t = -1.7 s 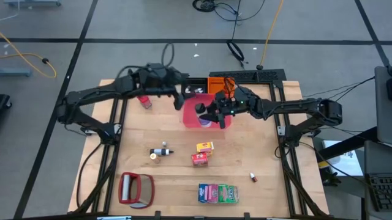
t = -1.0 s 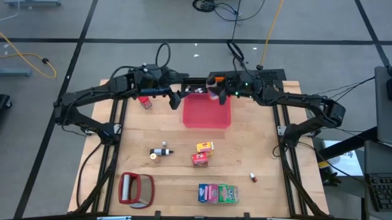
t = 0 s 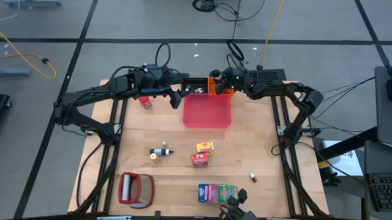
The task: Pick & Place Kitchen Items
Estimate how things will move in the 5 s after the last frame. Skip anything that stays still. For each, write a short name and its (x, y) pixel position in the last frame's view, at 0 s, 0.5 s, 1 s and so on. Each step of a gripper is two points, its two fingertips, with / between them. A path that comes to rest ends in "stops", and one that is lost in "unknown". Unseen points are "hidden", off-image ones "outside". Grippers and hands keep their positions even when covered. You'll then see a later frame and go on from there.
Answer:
purple-labelled spice bottle: (218, 79) (219, 82) (219, 86) (220, 89) (221, 90) (221, 90) hidden hidden hidden hidden hidden
robot's left gripper: (183, 81)/(190, 92) (183, 81)/(190, 92) (183, 81)/(190, 92) (177, 83)/(185, 94) (159, 86)/(171, 90) (140, 98)/(153, 96) (139, 102)/(150, 97) (138, 103)/(149, 97) (136, 101)/(146, 95) (138, 101)/(149, 97) (141, 100)/(148, 98)
robot's right gripper: (214, 79)/(217, 76) (216, 77)/(220, 74) (215, 77)/(221, 73) (213, 74)/(219, 70) (205, 81)/(210, 75) (199, 93)/(202, 85) (197, 97)/(200, 89) stops

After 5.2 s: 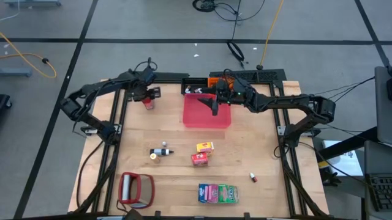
red-lidded spice jar: (148, 102) (159, 100) (176, 98) (187, 105) (190, 112) (191, 112) (192, 106) (198, 96) (206, 87) (214, 78) (217, 76)
robot's left gripper: (144, 102)/(151, 101) (156, 96)/(163, 98) (173, 95)/(176, 102) (186, 102)/(187, 111) (190, 109)/(190, 118) (190, 106)/(191, 117) (184, 92)/(190, 106) (177, 83)/(185, 96) (178, 84)/(186, 96) (178, 83)/(186, 95) (181, 83)/(190, 95)
robot's right gripper: (198, 99)/(200, 91) (198, 99)/(200, 91) (197, 102)/(199, 94) (195, 112)/(195, 103) (194, 116)/(194, 106) (194, 115)/(194, 108) (194, 110)/(195, 104) (198, 102)/(200, 97) (210, 81)/(213, 77) (217, 75)/(222, 71) (217, 78)/(221, 74)

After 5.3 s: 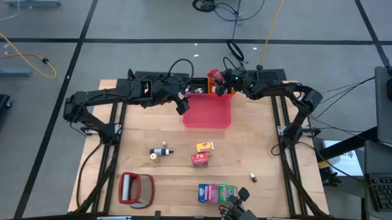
robot's right gripper: (215, 79)/(220, 75) (215, 79)/(220, 74) (213, 78)/(219, 72) (215, 73)/(220, 69) (203, 101)/(204, 94) (209, 139)/(207, 132) (212, 147)/(211, 139) (212, 147)/(211, 140) (213, 148)/(212, 141) (212, 152)/(210, 142) (209, 154)/(208, 143)

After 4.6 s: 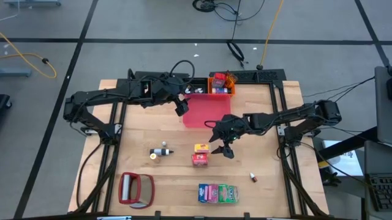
yellow box: (202, 150) (202, 150) (202, 150) (203, 150) (202, 147) (204, 132) (211, 114) (216, 105) (219, 101) (222, 97) (223, 100)
robot's right gripper: (211, 152)/(210, 142) (209, 155)/(207, 144) (206, 154)/(205, 145) (208, 151)/(207, 147) (206, 148)/(206, 146) (207, 131)/(207, 129) (214, 114)/(214, 112) (223, 100)/(224, 99) (223, 98)/(225, 97) (224, 96)/(226, 94) (222, 96)/(228, 93)

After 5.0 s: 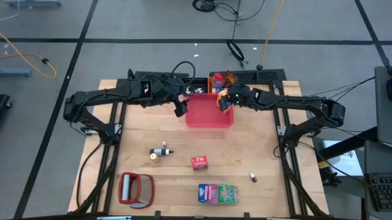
red box: (199, 163) (200, 164) (200, 163) (200, 163) (200, 163) (199, 163) (199, 163) (200, 163) (200, 163) (198, 160) (205, 153)
robot's left gripper: (183, 85)/(190, 99) (183, 85)/(190, 99) (183, 85)/(189, 99) (183, 85)/(190, 99) (183, 85)/(190, 98) (182, 85)/(189, 98) (182, 85)/(190, 98) (182, 85)/(190, 98) (182, 88)/(190, 99) (183, 91)/(191, 104) (183, 93)/(191, 105)
robot's right gripper: (222, 96)/(228, 93) (215, 95)/(219, 91) (208, 124)/(209, 117) (212, 150)/(209, 142) (211, 165)/(208, 156) (208, 165)/(206, 156) (206, 163)/(205, 154) (207, 165)/(205, 154) (206, 167)/(204, 156) (198, 161)/(198, 154) (203, 155)/(203, 151)

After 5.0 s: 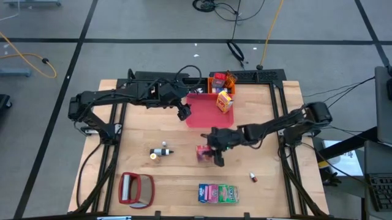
red box: (205, 153) (207, 137) (209, 120) (212, 110) (215, 103) (218, 98) (218, 98) (218, 98) (217, 99) stops
robot's right gripper: (203, 155)/(203, 151) (204, 131)/(205, 128) (206, 116)/(208, 114) (214, 102)/(217, 100) (217, 95)/(220, 94) (217, 96)/(220, 95) (216, 97)/(220, 95) (214, 99)/(220, 96) (212, 96)/(219, 92) (214, 93)/(220, 88) (211, 135)/(212, 128)

